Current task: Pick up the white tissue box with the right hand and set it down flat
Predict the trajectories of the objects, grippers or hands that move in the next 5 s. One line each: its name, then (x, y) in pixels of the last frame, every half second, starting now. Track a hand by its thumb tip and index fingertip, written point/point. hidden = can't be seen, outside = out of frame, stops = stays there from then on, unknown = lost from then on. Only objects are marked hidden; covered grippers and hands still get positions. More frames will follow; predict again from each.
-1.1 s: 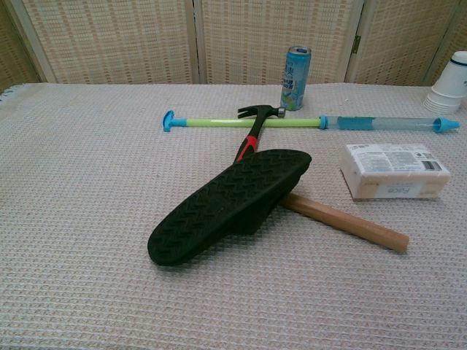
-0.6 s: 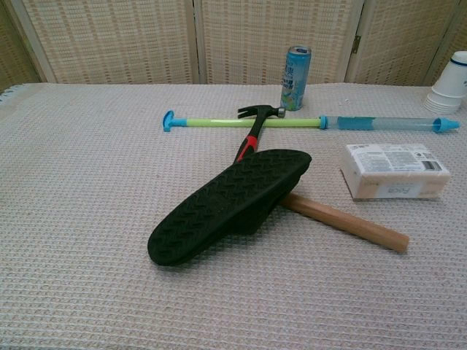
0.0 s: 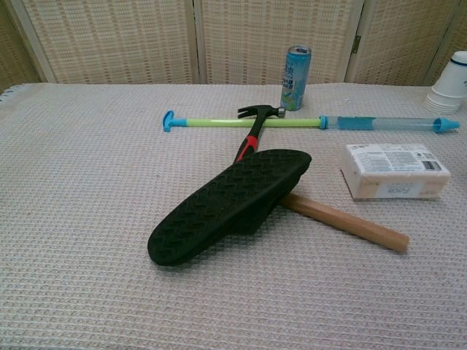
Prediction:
white tissue pack: (394, 171) (394, 171) (394, 171) (398, 173) (403, 170) (390, 144) (383, 118) (376, 140) (376, 149) (377, 151) (381, 152)
right robot hand: outside (415, 183)/(375, 121) (393, 193)/(356, 136) (379, 195)/(349, 148) (377, 187)/(355, 145) (377, 149)/(366, 111) (389, 103)/(391, 72) (384, 125)/(386, 95) (384, 138)/(383, 104) (385, 145)/(376, 98) (399, 135)/(382, 86)

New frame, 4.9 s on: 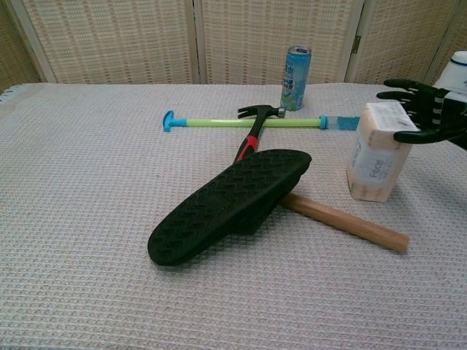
white tissue pack: (381, 152) (381, 152) (381, 152) (381, 152) (381, 152) (379, 151) (380, 141) (363, 111) (371, 112) (360, 138) (363, 156)
right robot hand: (395, 136)/(378, 96) (414, 130)/(398, 48) (433, 141)/(397, 67) (409, 147)/(372, 82) (399, 145)/(370, 90) (396, 146)/(370, 104) (395, 134)/(377, 94) (387, 108)/(380, 66) (402, 115)/(398, 80) (389, 142)/(384, 106) (394, 166)/(386, 128)

